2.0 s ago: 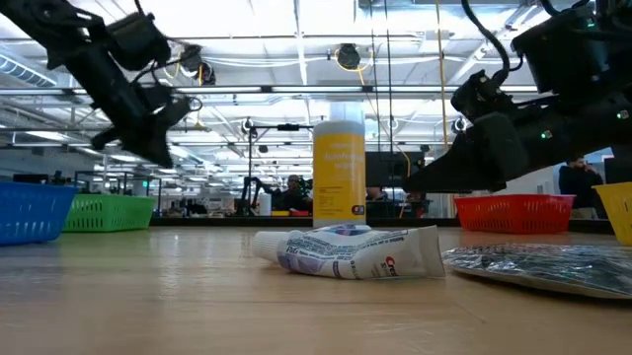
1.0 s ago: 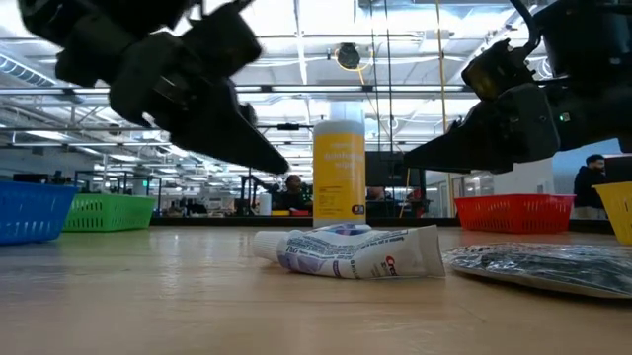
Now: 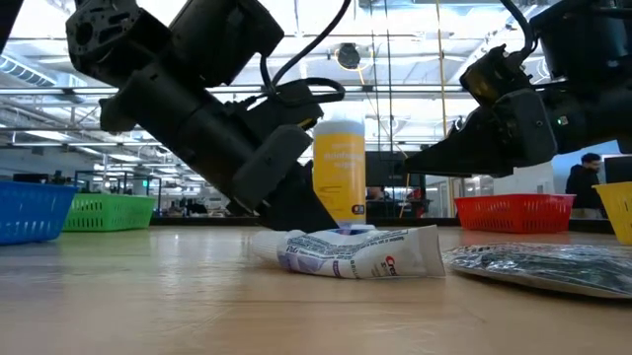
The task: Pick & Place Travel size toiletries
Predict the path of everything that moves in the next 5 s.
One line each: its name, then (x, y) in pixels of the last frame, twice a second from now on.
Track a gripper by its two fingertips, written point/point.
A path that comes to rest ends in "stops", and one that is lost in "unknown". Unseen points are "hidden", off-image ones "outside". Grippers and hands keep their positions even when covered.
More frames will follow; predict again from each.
small white and purple tube: (326, 238) (217, 159) hidden hidden hidden hidden hidden hidden hidden hidden hidden
blue plastic basket: (26, 213) (26, 213) (26, 213) (26, 213) (26, 213) (26, 213) (31, 213) (40, 213) (42, 213) (39, 213) (34, 213)
robot's left gripper: (322, 254)/(330, 258) (246, 176)/(246, 176) (15, 138)/(18, 138) outside outside outside (16, 200)/(16, 200) (42, 207)/(42, 207) (40, 175)/(40, 175) (109, 201)/(109, 201) (98, 200)/(98, 200)

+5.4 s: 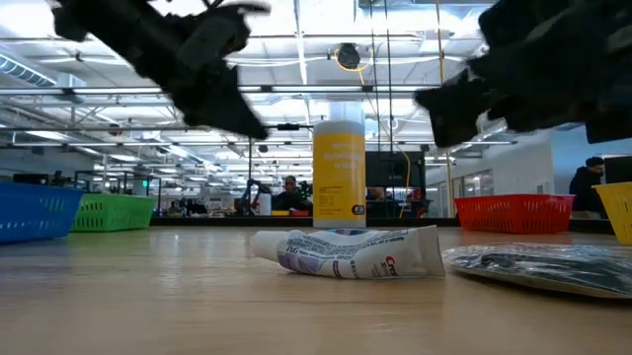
black item in clear plastic wrapper: (548, 268) (548, 268) (548, 268) (544, 257) (459, 219) (393, 151) (366, 145) (312, 156) (211, 159) (120, 162) (112, 166)
robot's left gripper: (267, 140)/(267, 140) (324, 171)/(319, 171) (338, 160)/(333, 158) (341, 158)/(336, 156) (368, 103)/(369, 94) (362, 140)/(372, 112) (368, 120)/(370, 109) (341, 119)/(342, 117) (184, 126)/(186, 127) (130, 151)/(132, 151) (119, 157)/(122, 156)
robot's right gripper: (453, 90)/(417, 111) (467, 71)/(424, 96) (512, 223)/(456, 231) (532, 255)/(499, 256) (453, 189)/(452, 189) (401, 113)/(401, 113) (399, 107)/(399, 107) (411, 72)/(409, 74) (427, 94)/(424, 97) (433, 97)/(429, 101) (433, 97)/(429, 101)

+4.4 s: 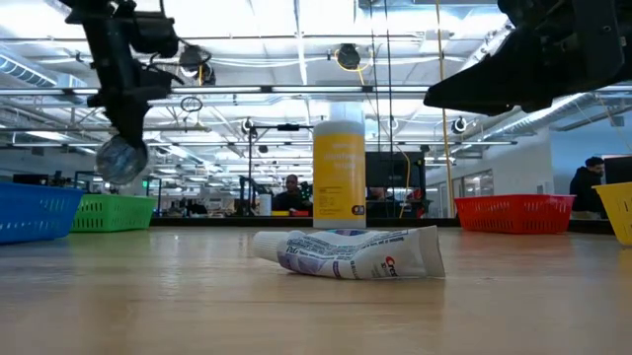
black item in clear plastic wrapper: (121, 161) (113, 165) (107, 172) (104, 182) (104, 193) (105, 201) (106, 202) (109, 203) stops
robot's left gripper: (141, 147)/(142, 148) (115, 158)/(118, 157) (122, 167)/(125, 165) (121, 172)/(129, 169) (130, 146)/(145, 143) (98, 179)/(115, 181) (117, 204)/(119, 204) (125, 193)/(126, 193) (115, 191)/(115, 191) (189, 137)/(190, 136) (229, 105)/(229, 105)
robot's right gripper: (433, 97)/(429, 101) (433, 97)/(429, 101) (434, 97)/(430, 102) (434, 96)/(429, 101) (434, 96)/(429, 101) (433, 96)/(429, 101) (432, 95)/(428, 100) (432, 95)/(428, 100) (432, 97)/(427, 102) (426, 79)/(418, 90) (412, 129)/(394, 142)

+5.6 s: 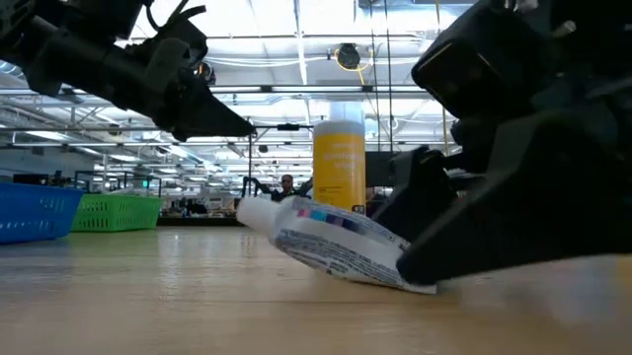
Crest toothpaste tube: (339, 244) (320, 232) (331, 182) (333, 127) (329, 101) (327, 87) (325, 78) (323, 69) (318, 63) (192, 47) (43, 112)
robot's left gripper: (254, 129)/(254, 128) (257, 106)/(257, 106) (254, 54)/(254, 53) (306, 87)/(296, 65) (332, 93)/(332, 66) (333, 81)/(333, 71) (330, 73)/(330, 71) (327, 55)/(327, 53) (323, 49)/(323, 47) (230, 22)/(229, 20) (15, 125)/(15, 125)
robot's right gripper: (414, 266)/(373, 251) (389, 297)/(361, 274) (362, 222)/(361, 221) (356, 157)/(356, 155) (348, 131)/(348, 130) (344, 123)/(345, 121) (353, 122)/(357, 118) (320, 111)/(325, 113) (321, 111)/(323, 112) (326, 115)/(335, 118) (326, 115)/(335, 118)

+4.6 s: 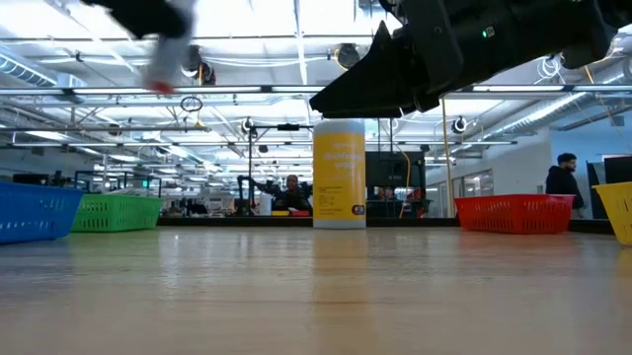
Crest toothpaste tube: (171, 44) (24, 123) hidden hidden hidden hidden hidden hidden hidden hidden hidden
robot's left gripper: (199, 34)/(197, 32) (2, 138)/(2, 138) outside (153, 80)/(154, 67) (228, 46)/(227, 38) (237, 64)/(237, 62) (236, 65)/(236, 64) (235, 65)/(235, 65) (206, 72)/(206, 72) (161, 84)/(161, 84) (148, 90)/(148, 90)
robot's right gripper: (326, 116)/(335, 118) (327, 116)/(335, 118) (327, 116)/(335, 119) (393, 112)/(388, 116) (487, 57)/(485, 59) (519, 44)/(518, 44) (511, 65)/(511, 65) (504, 97)/(504, 97) stops

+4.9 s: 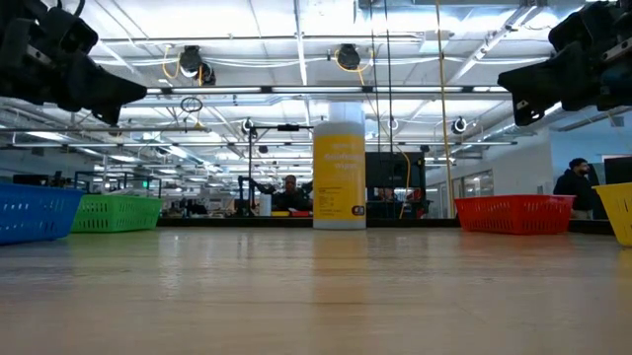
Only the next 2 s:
robot's left gripper: (148, 89)/(148, 89) (145, 112)/(142, 110) (149, 96)/(147, 94) (155, 89)/(153, 87) (155, 83)/(153, 81)

